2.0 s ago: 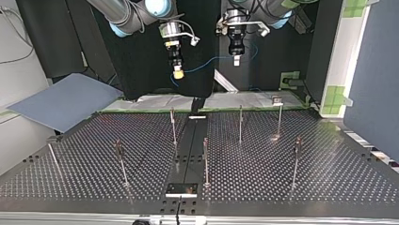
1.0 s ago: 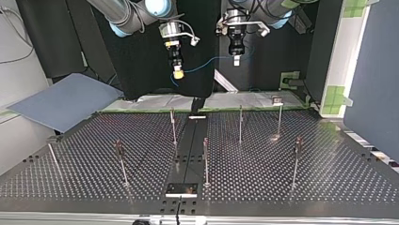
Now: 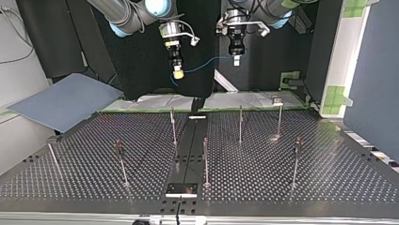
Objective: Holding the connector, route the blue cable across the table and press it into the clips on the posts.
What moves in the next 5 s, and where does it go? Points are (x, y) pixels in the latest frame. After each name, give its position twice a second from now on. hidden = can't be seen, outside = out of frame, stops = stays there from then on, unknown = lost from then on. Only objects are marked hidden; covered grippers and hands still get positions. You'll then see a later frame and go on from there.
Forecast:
blue cable: (215, 58) (215, 58) (215, 58) (215, 58) (216, 57) (217, 55) (218, 51) (217, 48) (220, 54) (230, 68) (243, 78)
robot's left gripper: (235, 64) (235, 64) (235, 64) (235, 64) (235, 64) (235, 62) (234, 59) (232, 52) (230, 57) (246, 77) (270, 84)
robot's right gripper: (180, 74) (180, 74) (180, 74) (180, 74) (180, 74) (183, 68) (183, 67) (183, 67) (183, 70) (196, 83) (206, 94)

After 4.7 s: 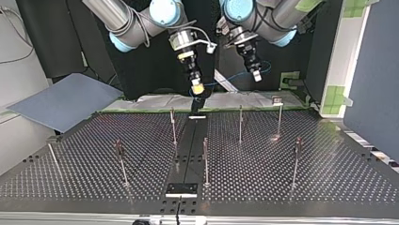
blue cable: (235, 76) (249, 80) (258, 88) (266, 97) (273, 106) (279, 114) (283, 126) (285, 131) (286, 136) (287, 134) (287, 130)
robot's left gripper: (258, 79) (271, 86) (280, 91) (295, 103) (293, 112) (304, 122) (305, 135) (311, 139) (311, 144) (317, 147) (315, 138)
robot's right gripper: (199, 89) (210, 96) (218, 103) (225, 109) (230, 117) (235, 120) (241, 128) (244, 141) stops

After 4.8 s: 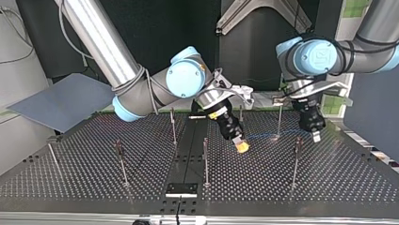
blue cable: (287, 131) (286, 129) (287, 134) (289, 137) (289, 137) (283, 142) (282, 144) (282, 144) (282, 143) stops
robot's left gripper: (317, 139) (310, 139) (318, 146) (324, 153) (321, 156) (324, 164) (327, 167) (329, 160) (336, 149) (318, 132) (310, 122)
robot's right gripper: (243, 142) (243, 144) (242, 144) (242, 144) (242, 144) (230, 151) (228, 154) stops

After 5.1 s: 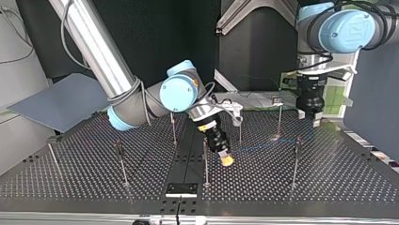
blue cable: (282, 140) (282, 140) (282, 140) (283, 140) (283, 141) (283, 142) (283, 143) (282, 138) (281, 131) (279, 124) (276, 117)
robot's left gripper: (309, 120) (296, 115) (288, 119) (281, 125) (276, 137) (274, 149) (277, 151) (281, 150) (278, 136) (273, 123) (263, 109)
robot's right gripper: (228, 156) (226, 156) (230, 154) (233, 155) (233, 155) (233, 155) (233, 155) (233, 154) (236, 144) (231, 132) (226, 124)

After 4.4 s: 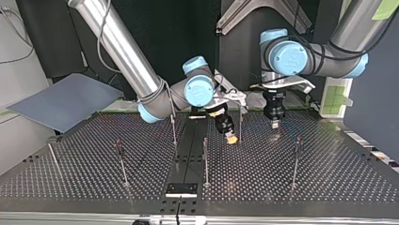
blue cable: (280, 125) (277, 119) (273, 112) (271, 109) (272, 110) (272, 110) (271, 110) (270, 113) (268, 113) (266, 111) (265, 111)
robot's left gripper: (274, 126) (265, 111) (259, 105) (257, 105) (257, 107) (257, 110) (258, 119) (262, 130) (261, 129) (256, 120) (254, 111)
robot's right gripper: (232, 135) (227, 125) (224, 118) (221, 108) (218, 110) (214, 114) (211, 115) (205, 124) (203, 127) (200, 128) (198, 129)

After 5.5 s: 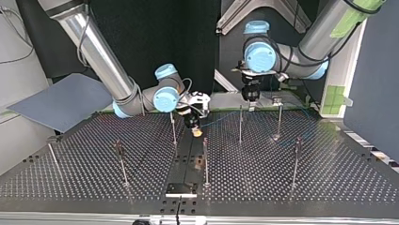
blue cable: (265, 111) (265, 111) (265, 111) (265, 111) (265, 111) (264, 111) (264, 111) (264, 111) (262, 111) (257, 113) (252, 117)
robot's left gripper: (249, 105) (230, 109) (229, 111) (226, 112) (224, 118) (223, 126) (225, 125) (225, 124) (226, 121) (226, 126) (223, 129)
robot's right gripper: (199, 129) (198, 129) (197, 130) (196, 130) (196, 130) (196, 130) (196, 131) (195, 131) (193, 133) (183, 134) (176, 129)

